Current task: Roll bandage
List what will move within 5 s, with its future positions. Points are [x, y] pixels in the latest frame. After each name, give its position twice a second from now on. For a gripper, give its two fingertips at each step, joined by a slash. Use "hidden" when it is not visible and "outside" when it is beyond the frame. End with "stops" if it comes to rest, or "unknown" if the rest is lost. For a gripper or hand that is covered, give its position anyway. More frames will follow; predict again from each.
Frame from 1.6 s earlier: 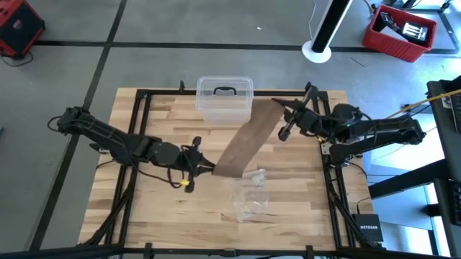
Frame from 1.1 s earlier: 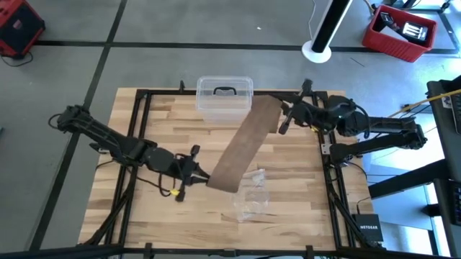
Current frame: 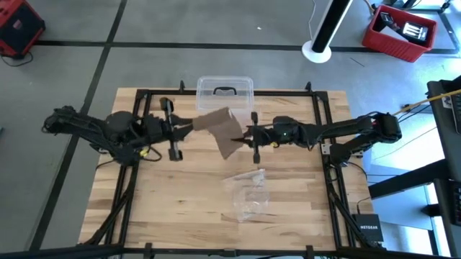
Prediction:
brown elastic bandage: [223, 129] [227, 138] [233, 154] [234, 156] [234, 152] [236, 155] [235, 157] [233, 158] [228, 175] [227, 180] [232, 161]
robot's left gripper: [200, 122]/[200, 123] [203, 105]/[203, 105] [215, 121]/[215, 121] [224, 151]/[224, 152] [224, 173]/[224, 173] [224, 183]/[224, 184] [225, 181]/[225, 182] [220, 180]/[220, 181] [219, 185]/[219, 185] [223, 187]/[223, 188] [224, 154]/[224, 155]
robot's right gripper: [232, 139]/[232, 139] [235, 169]/[235, 169] [238, 185]/[238, 185] [235, 146]/[235, 146] [234, 109]/[234, 109] [239, 119]/[239, 118] [239, 137]/[241, 128] [238, 134]/[242, 122] [236, 144]/[240, 132] [250, 143]/[252, 130] [258, 153]/[257, 137]

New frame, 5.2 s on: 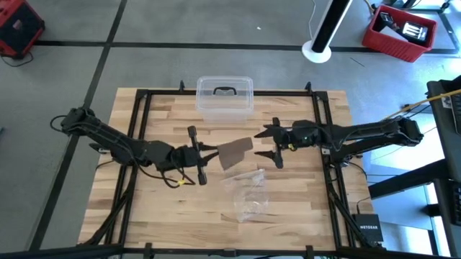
brown elastic bandage: [234, 152] [234, 155] [233, 158] [234, 158] [235, 160] [238, 162] [235, 155] [238, 145] [236, 147] [236, 150] [234, 145]
robot's left gripper: [224, 149]/[225, 150] [225, 150]/[225, 151] [225, 150]/[225, 151] [225, 149]/[225, 150] [224, 160]/[224, 161] [221, 174]/[221, 176] [221, 156]/[221, 157] [224, 143]/[225, 144] [224, 143]/[225, 144] [225, 147]/[225, 148] [220, 141]/[220, 142]
robot's right gripper: [254, 153]/[254, 137] [242, 162]/[240, 148] [245, 164]/[244, 151] [238, 162]/[236, 149] [237, 149]/[237, 148] [254, 133]/[254, 133] [247, 144]/[247, 144] [245, 146]/[245, 142] [250, 151]/[250, 140] [244, 159]/[244, 149] [245, 162]/[245, 162]

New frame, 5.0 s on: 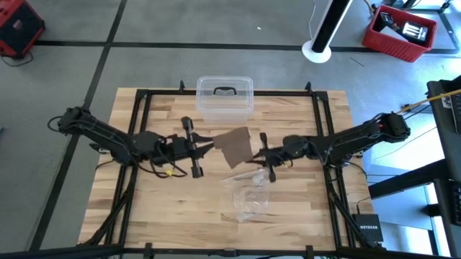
brown elastic bandage: [234, 145] [237, 153] [240, 161] [243, 169] [239, 165] [234, 160] [233, 165] [233, 158] [235, 154] [233, 156] [229, 157]
robot's left gripper: [220, 141]/[220, 142] [210, 126]/[211, 127] [213, 121]/[213, 122] [215, 137]/[215, 138] [221, 163]/[221, 164] [220, 189]/[220, 190] [220, 192]/[220, 193] [221, 161]/[222, 162] [226, 166]/[226, 167] [222, 170]/[222, 171] [220, 176]/[220, 177]
robot's right gripper: [245, 162]/[245, 162] [249, 183]/[249, 182] [258, 201]/[258, 201] [264, 195]/[264, 195] [248, 130]/[248, 130] [239, 101]/[239, 101] [232, 127]/[232, 127] [237, 154]/[236, 153] [233, 142]/[235, 133] [235, 144]/[237, 138] [230, 139]/[232, 137]

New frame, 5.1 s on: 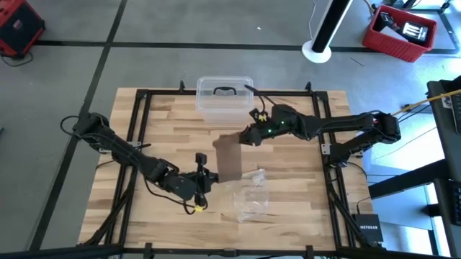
brown elastic bandage: [228, 157] [230, 166] [233, 179] [231, 169] [230, 153] [233, 152] [233, 153] [232, 155] [230, 157] [228, 157] [226, 158]
robot's left gripper: [221, 176]/[221, 177] [218, 173]/[218, 174] [219, 181]/[219, 182] [219, 160]/[219, 161] [217, 154]/[217, 155] [218, 150]/[218, 151] [219, 153]/[219, 154] [219, 155]/[219, 157] [218, 174]/[217, 175] [216, 179]/[216, 181] [213, 186]/[213, 187]
robot's right gripper: [231, 140]/[231, 138] [242, 160]/[245, 157] [246, 145]/[250, 142] [245, 150]/[246, 143] [253, 155]/[250, 143] [254, 154]/[252, 143] [246, 151]/[244, 139] [236, 144]/[236, 144] [237, 127]/[237, 126] [229, 111]/[229, 111] [230, 111]/[230, 111]

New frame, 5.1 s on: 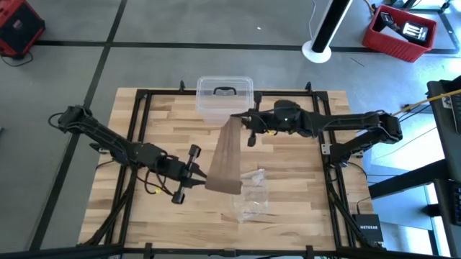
robot's left gripper: [212, 184]/[212, 186] [215, 151]/[215, 152] [219, 153]/[219, 154] stops
robot's right gripper: [231, 114]/[231, 114] [234, 144]/[234, 144] [234, 157]/[234, 157] [233, 159]/[233, 158] [233, 159]/[233, 156] [241, 153]/[241, 144] [250, 156]/[250, 142] [254, 151]/[254, 138] [252, 149]/[252, 136] [248, 166]/[246, 155] [241, 165]/[240, 158]

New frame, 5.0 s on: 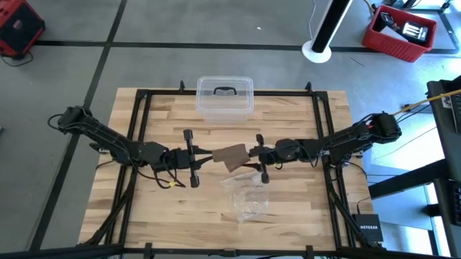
brown elastic bandage: [232, 157] [234, 153] [238, 158] [242, 165] [241, 162] [240, 159] [241, 160] [242, 161] [241, 161] [238, 162] [238, 172]
robot's left gripper: [218, 154]/[219, 155] [220, 143]/[220, 144] [221, 131]/[222, 132] [230, 143]/[230, 144] [233, 168]/[233, 168] [227, 187]/[227, 188] [227, 183]/[227, 184] [232, 165]/[232, 166] [230, 170]/[230, 171] stops
robot's right gripper: [241, 165]/[240, 158] [242, 174]/[242, 174] [244, 197]/[244, 197] [249, 201]/[249, 201] [238, 158]/[238, 157] [235, 125]/[235, 125] [240, 150]/[240, 149] [242, 154]/[242, 153] [242, 155]/[243, 146] [241, 152]/[241, 144] [253, 154]/[253, 145]

